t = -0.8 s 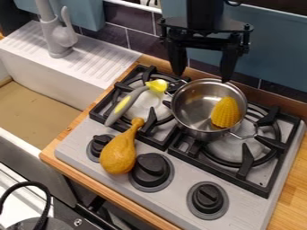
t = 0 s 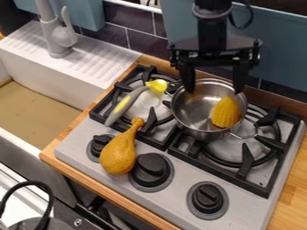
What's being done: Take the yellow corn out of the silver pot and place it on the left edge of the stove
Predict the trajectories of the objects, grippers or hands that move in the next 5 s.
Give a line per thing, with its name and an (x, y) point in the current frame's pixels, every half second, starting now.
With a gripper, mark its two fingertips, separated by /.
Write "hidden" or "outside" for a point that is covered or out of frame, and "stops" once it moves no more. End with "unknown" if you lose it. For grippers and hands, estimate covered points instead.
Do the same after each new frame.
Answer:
yellow corn: (225, 113) (225, 113) (225, 113) (225, 113) (221, 113) (217, 113) (218, 111) (219, 93) (205, 74) (163, 58) (108, 65)
black robot gripper: (190, 93)/(238, 94) (194, 94)/(240, 93) (201, 100)/(246, 102) (195, 105)/(239, 108) (194, 112)/(238, 116) (196, 120)/(235, 122) (203, 120)/(234, 122) (203, 103)/(236, 104) (187, 84)/(222, 85) (145, 68)/(180, 71) (93, 74)/(121, 80)

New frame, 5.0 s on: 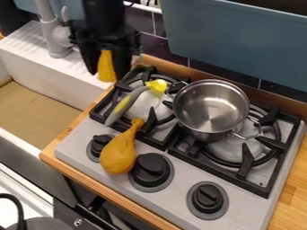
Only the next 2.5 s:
yellow corn: (108, 65) (89, 83) (76, 103) (78, 121) (79, 126) (80, 127)
black robot gripper: (93, 74)/(121, 80) (74, 89)/(98, 97) (63, 106)/(83, 116) (65, 123)/(84, 135) (66, 128)/(85, 140) (63, 124)/(90, 138)

